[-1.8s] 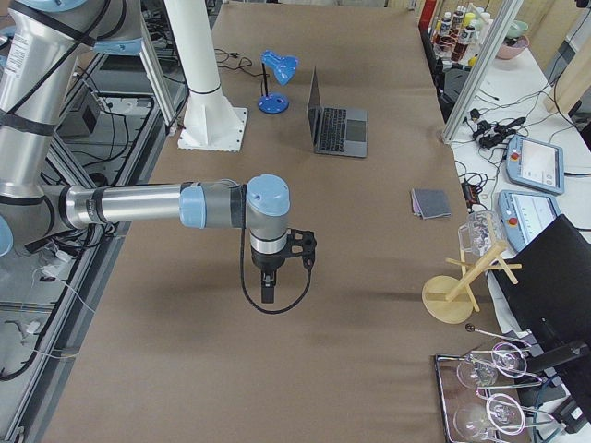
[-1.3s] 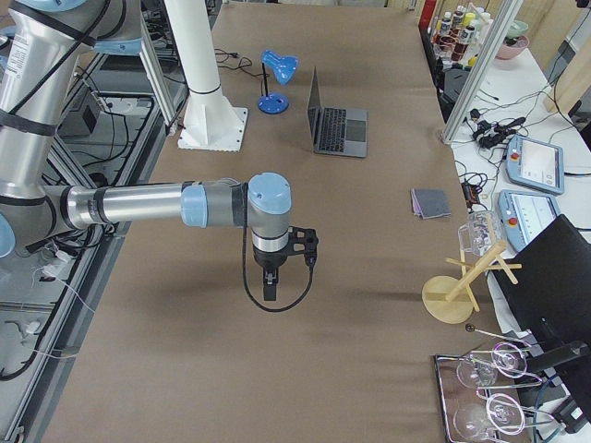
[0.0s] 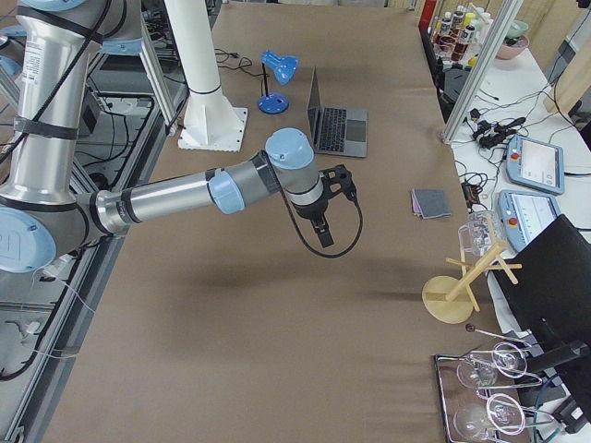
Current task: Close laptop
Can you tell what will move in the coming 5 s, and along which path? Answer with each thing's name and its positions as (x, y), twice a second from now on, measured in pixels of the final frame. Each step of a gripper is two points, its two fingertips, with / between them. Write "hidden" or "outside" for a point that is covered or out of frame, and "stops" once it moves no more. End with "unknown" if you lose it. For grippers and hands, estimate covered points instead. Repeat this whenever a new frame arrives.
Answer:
robot's left gripper: outside outside (341, 8)/(332, 12) (334, 41)/(325, 42) (317, 66)/(314, 66) (310, 75)/(310, 75) stops
robot's right gripper: (316, 217)/(327, 244) (316, 201)/(325, 227) (314, 175)/(318, 199) (305, 145)/(307, 164) (290, 139)/(290, 139) (286, 129)/(286, 129) (288, 116)/(288, 116) (295, 116)/(295, 116) (303, 114)/(303, 114) (309, 114)/(309, 114) (318, 113)/(318, 113)

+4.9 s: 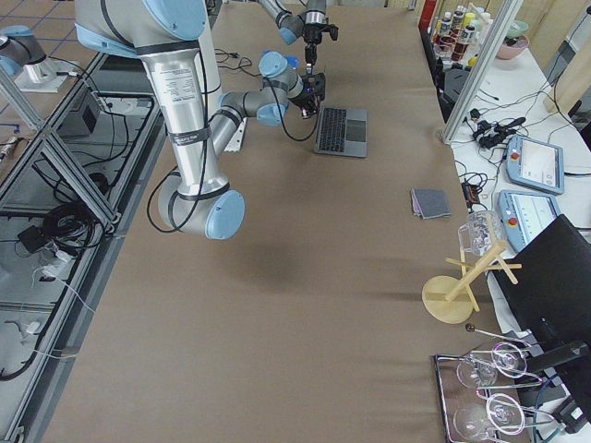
robot's left gripper: (308, 76)/(308, 76) (317, 73)/(317, 73) (334, 76)/(334, 76) (348, 84)/(348, 84) (355, 88)/(355, 88) (361, 98)/(361, 98) (360, 108)/(360, 108) (360, 101)/(360, 101) (354, 75)/(353, 76) (349, 31)/(343, 38) outside
robot's right gripper: (315, 113)/(315, 113) (327, 115)/(327, 115) (334, 118)/(334, 118) (338, 121)/(338, 121) (350, 126)/(350, 126) (362, 134)/(362, 134) (365, 144)/(365, 144) (368, 132)/(368, 132) (360, 132)/(360, 134) (342, 151)/(343, 166) (329, 201)/(336, 224)

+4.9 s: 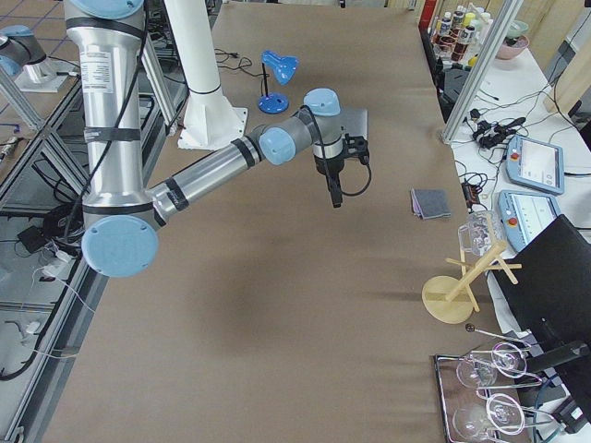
robot's left gripper: (350, 0)/(341, 9) outside outside outside outside outside stops
robot's right gripper: (331, 186)/(337, 208) (317, 263)/(327, 292) (288, 305)/(294, 339) (286, 305)/(292, 339) (290, 292)/(295, 324) (290, 288)/(294, 320) (283, 292)/(287, 324) (280, 291)/(283, 323) (277, 287)/(280, 319) stops

